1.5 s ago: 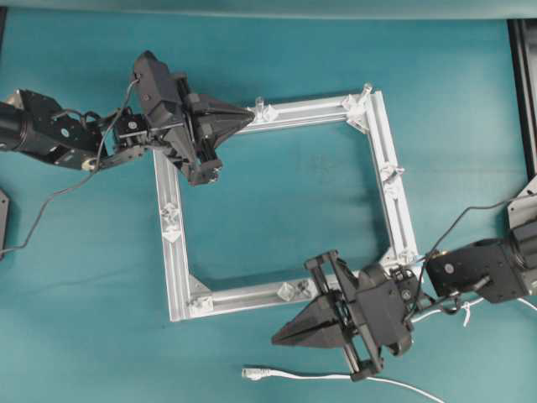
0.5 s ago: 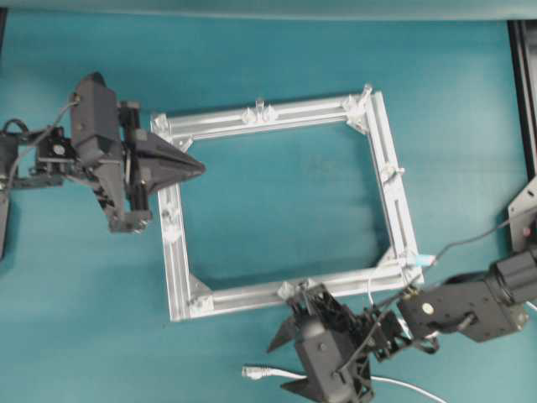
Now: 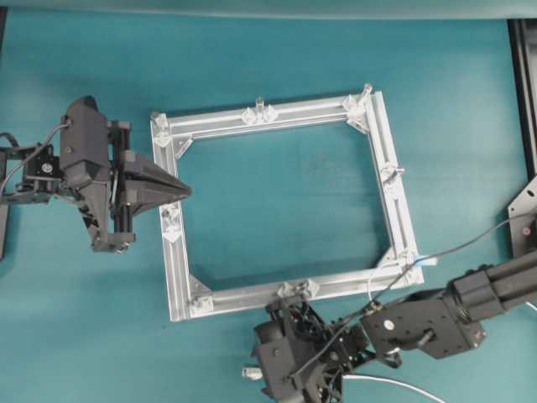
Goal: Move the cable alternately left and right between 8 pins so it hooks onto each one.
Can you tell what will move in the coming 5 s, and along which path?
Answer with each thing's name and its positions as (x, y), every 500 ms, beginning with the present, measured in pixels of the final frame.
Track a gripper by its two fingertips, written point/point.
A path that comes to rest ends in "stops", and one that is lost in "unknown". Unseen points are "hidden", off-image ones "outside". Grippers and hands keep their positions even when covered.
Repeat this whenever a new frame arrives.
white ethernet cable: (415, 343) (415, 343) (415, 343) (424, 340) (440, 334) (441, 330) (428, 327) (414, 324) (396, 322) (378, 320) (360, 316)
left gripper: (191, 190)/(191, 192) (189, 192)/(189, 194) (187, 194)/(187, 196) (163, 195)/(163, 198) (118, 201)/(118, 203) (87, 206)/(87, 209) (79, 208)/(79, 211) (70, 210)/(70, 214) stops
right gripper: (252, 354)/(261, 391) (257, 362)/(262, 384) (262, 370)/(263, 376) (287, 356)/(287, 362) (329, 314)/(329, 320) (328, 284)/(327, 289) (287, 278)/(285, 283) (245, 272)/(243, 277) (218, 305)/(216, 310) (195, 349)/(194, 354) (165, 367)/(165, 372)

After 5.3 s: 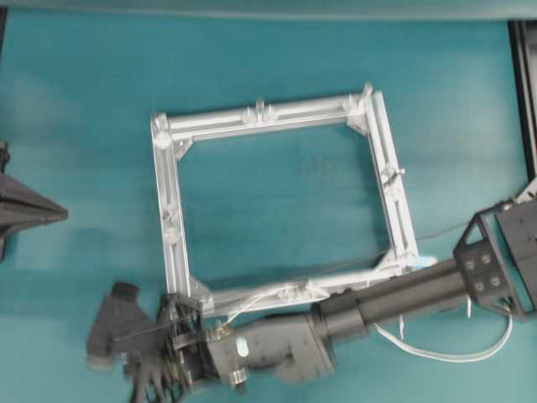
white ethernet cable: (351, 312) (353, 309) (355, 305) (353, 299) (337, 291) (322, 285) (304, 283) (296, 282) (288, 278) (284, 276) (277, 265)
right gripper: (141, 352)/(141, 357) (163, 309)/(162, 313) (186, 265)/(184, 270) (203, 220)/(200, 224) (180, 190)/(176, 195) (147, 177)/(144, 181) (111, 175)/(108, 179) (99, 180)/(96, 184) (107, 139)/(104, 143) (112, 114)/(108, 118) (126, 71)/(122, 75)

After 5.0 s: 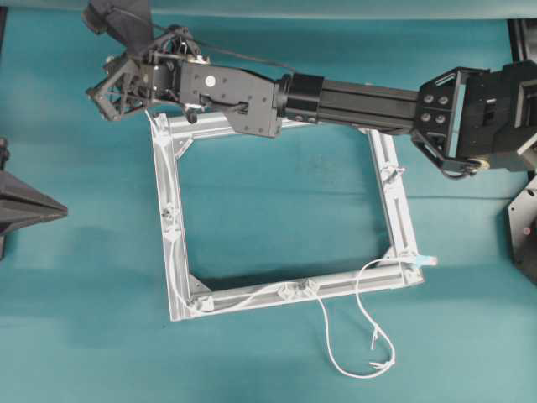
white ethernet cable: (277, 265) (278, 265) (278, 264) (274, 259) (269, 252) (267, 248) (266, 247) (266, 248) (266, 248) (266, 239) (266, 219)
right gripper: (126, 71)/(122, 75) (148, 85)/(145, 89) (173, 102)/(169, 107) (205, 135)/(201, 139) (229, 151)/(225, 155) (252, 157)/(249, 161) (253, 172)/(250, 176) (248, 187)/(246, 191) (246, 195)/(244, 198) (285, 174)/(283, 177) (340, 122)/(337, 126)

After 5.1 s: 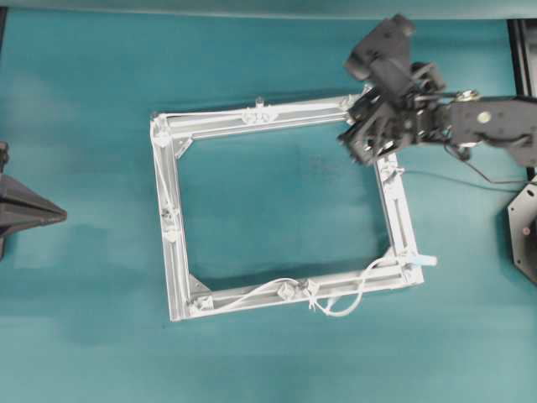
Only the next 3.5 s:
white ethernet cable: (266, 214) (262, 204) stops
right gripper: (351, 109)/(348, 113) (379, 89)/(377, 93) (379, 95)/(377, 99) (379, 100)/(377, 104) (378, 106)/(377, 109) (375, 106)/(374, 109) (372, 106)/(372, 109) (369, 106)/(369, 109)

